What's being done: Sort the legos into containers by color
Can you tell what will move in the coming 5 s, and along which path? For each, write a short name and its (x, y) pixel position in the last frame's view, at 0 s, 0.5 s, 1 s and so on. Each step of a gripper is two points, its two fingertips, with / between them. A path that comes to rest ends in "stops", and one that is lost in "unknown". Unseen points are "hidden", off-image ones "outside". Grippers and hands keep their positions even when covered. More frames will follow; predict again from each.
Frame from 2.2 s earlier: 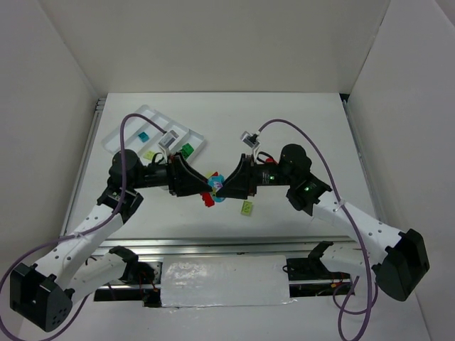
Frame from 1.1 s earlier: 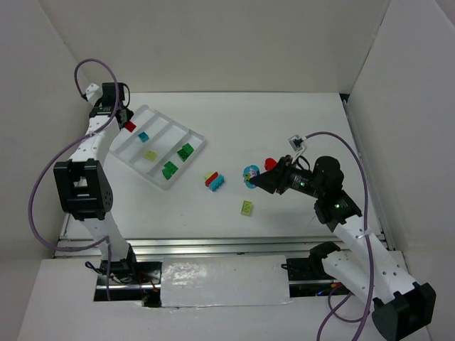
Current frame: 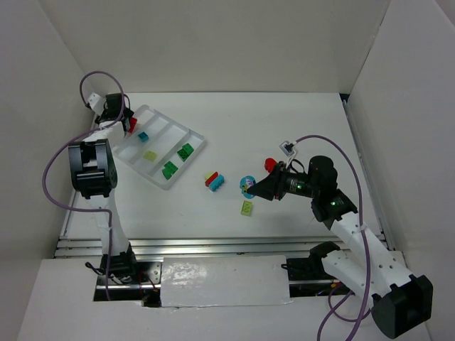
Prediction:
rounded teal brick with picture: (247, 187) (244, 186) (237, 184) (233, 194) (233, 189) (189, 161) (151, 129) (149, 121) (154, 125) stops
robot's left gripper: (115, 126)/(124, 113) (114, 133)/(126, 115) (205, 153)/(216, 152) (227, 179)/(231, 185) (229, 183)/(230, 186) (180, 136)/(187, 133) (142, 133)/(149, 127) (142, 124)/(148, 118) (142, 129)/(156, 114) (137, 125)/(154, 110) (134, 163)/(157, 157)
robot's right gripper: (248, 189)/(251, 187) (244, 188)/(248, 187) (237, 184)/(238, 183) (234, 198)/(234, 194) (232, 190)/(232, 187) (235, 179)/(245, 175) (239, 187)/(252, 184) (240, 192)/(253, 189) (238, 194)/(252, 192) (216, 180)/(237, 178) (210, 177)/(233, 180)

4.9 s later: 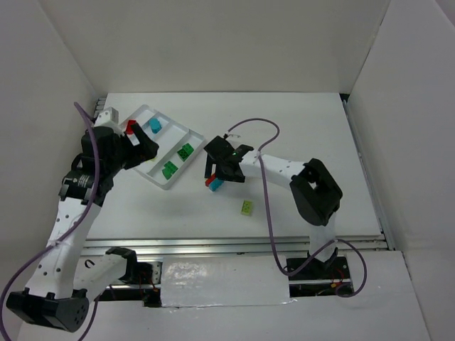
long teal brick: (217, 183) (217, 183) (216, 183) (219, 188) (204, 205) (204, 206) (203, 202) (204, 199) (205, 197) (202, 193) (199, 196)
long red brick: (211, 179) (211, 179) (210, 180) (214, 186) (197, 206) (197, 207) hidden hidden hidden (196, 199) (192, 203)
small lime brick: (208, 175) (208, 175) (206, 177) (209, 185) (192, 211) (192, 212) hidden hidden hidden (191, 205) (187, 209)
robot's left gripper: (134, 153)/(157, 144) (139, 179)/(162, 175) (141, 177)/(164, 175) (142, 178)/(165, 175) (180, 199)/(192, 190) (187, 199)/(194, 191) (189, 201)/(195, 196) (191, 196)/(194, 194) (194, 195)/(196, 195) (193, 193)/(193, 197) (190, 195)/(190, 201)
robot's right gripper: (212, 177)/(235, 179) (207, 173)/(228, 180) (205, 174)/(225, 181) (209, 181)/(226, 185) (188, 207)/(200, 195) (187, 211)/(198, 197) (185, 204)/(196, 190) (183, 202)/(195, 188) (186, 204)/(199, 187) (207, 205)/(213, 192) (204, 214)/(202, 201)

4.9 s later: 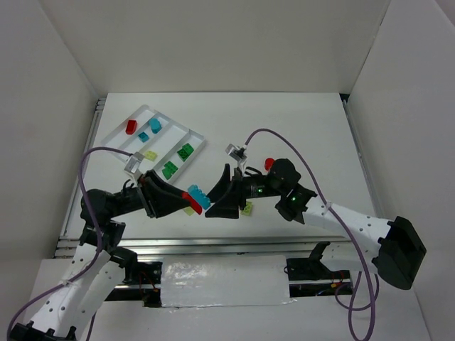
long teal brick: (199, 197) (195, 194) (192, 196) (204, 198) (196, 201) (189, 203) (190, 198) (185, 188) (184, 183) (184, 181) (184, 154)
long red brick: (192, 203) (189, 202) (186, 206) (201, 208) (194, 210) (188, 212) (189, 208) (187, 199) (186, 194) (186, 192) (205, 187)
small lime brick: (188, 210) (185, 208) (185, 213) (201, 215) (194, 218) (188, 220) (189, 215) (188, 206) (188, 202) (188, 200) (206, 195)
robot's left gripper: (191, 195)/(190, 201) (188, 193)/(187, 198) (186, 185)/(188, 198) (188, 191)/(189, 207) (190, 195)/(190, 209) (190, 201)/(190, 207) (189, 196)/(190, 202) (183, 184)/(184, 189) (182, 181)/(183, 186) (182, 178)/(183, 183) (180, 154)/(184, 155)
robot's right gripper: (205, 213)/(202, 200) (194, 206)/(193, 200) (194, 209)/(193, 201) (210, 212)/(208, 204) (205, 221)/(205, 213) (195, 217)/(195, 210) (197, 225)/(197, 205) (196, 207)/(196, 190) (185, 194)/(184, 187) (184, 193)/(184, 187) (202, 188)/(202, 183)

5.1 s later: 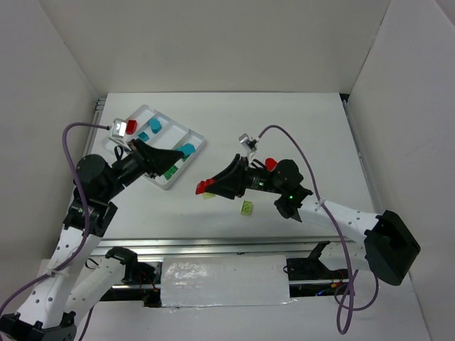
long teal brick: (184, 151) (143, 127) (127, 135) (131, 142) (134, 148) hidden hidden (134, 148) stops
long red brick: (208, 186) (225, 185) (231, 189) (230, 190) (229, 190) (229, 185) (231, 195) (232, 195) (232, 195) (234, 193) (236, 189)
small lime brick: (208, 195) (226, 194) (232, 197) (231, 198) (230, 198) (230, 192) (233, 205) (234, 205) (234, 204) (235, 203) (238, 199)
robot's left gripper: (178, 151)/(182, 151) (133, 143)/(140, 136) (118, 136)/(125, 129) (123, 146)/(132, 136) (123, 149)/(136, 136) (190, 138)/(203, 139) (222, 183)/(222, 197) (229, 192)/(229, 198) (230, 190)/(231, 200) (231, 189)/(233, 201) (232, 193)/(235, 203)
robot's right gripper: (204, 187)/(205, 183) (225, 187)/(227, 182) (229, 191)/(233, 185) (228, 192)/(231, 186) (226, 192)/(229, 186) (226, 185)/(229, 181) (229, 197)/(228, 191) (230, 197)/(229, 191) (230, 196)/(229, 190) (230, 196)/(230, 190) (233, 192)/(234, 185)

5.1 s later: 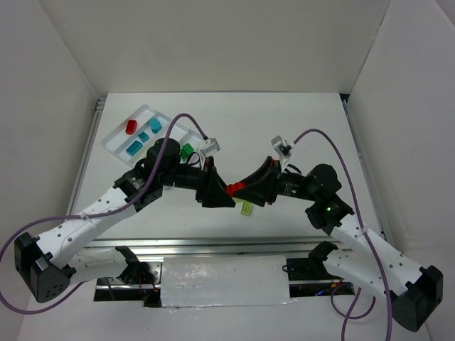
long red brick: (237, 189) (237, 189) (237, 190) (236, 190) hidden hidden hidden hidden hidden (117, 141) (117, 141)
small lime brick: (238, 198) (238, 199) (237, 200) hidden hidden hidden (240, 193) (240, 193) (240, 193) (241, 192) (242, 187)
robot's left gripper: (232, 193)/(235, 203) (231, 190)/(234, 201) (231, 192)/(233, 200) (231, 191)/(232, 199) (227, 186)/(229, 193) (197, 144)/(205, 145) (119, 134)/(126, 128) (108, 136)/(115, 130) (114, 137)/(121, 131) (111, 141)/(127, 127) (199, 136)/(215, 139)
robot's right gripper: (233, 192)/(234, 185) (232, 192)/(233, 186) (233, 196)/(233, 188) (232, 200)/(232, 193) (233, 203)/(232, 195) (234, 203)/(234, 196) (235, 197)/(237, 190) (236, 199)/(238, 192) (235, 199)/(237, 192) (235, 198)/(237, 192) (236, 181)/(239, 177)

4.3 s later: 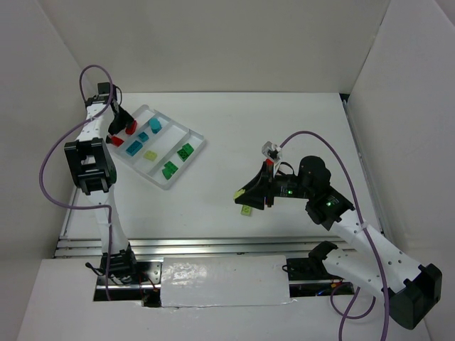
small lime brick: (240, 193) (242, 188) (243, 184) (245, 183) (245, 186) (244, 185) (242, 184) (240, 181) (214, 152) (187, 121) hidden
robot's left gripper: (110, 142)/(126, 129) (148, 121)/(168, 110) (210, 176)/(217, 193) (226, 172)/(238, 199) (233, 166)/(242, 193) (238, 174)/(243, 194) (243, 176)/(246, 187) (244, 180)/(246, 190) (234, 164)/(238, 171) (168, 113)/(175, 112) (155, 141)/(161, 139)
robot's right gripper: (235, 199)/(237, 192) (234, 186)/(238, 181) (239, 189)/(239, 184) (240, 179)/(242, 181) (241, 182)/(242, 185) (240, 180)/(240, 183) (238, 180)/(238, 183) (238, 180)/(238, 183) (239, 174)/(241, 182) (258, 166)/(261, 176) (256, 172)/(262, 181)

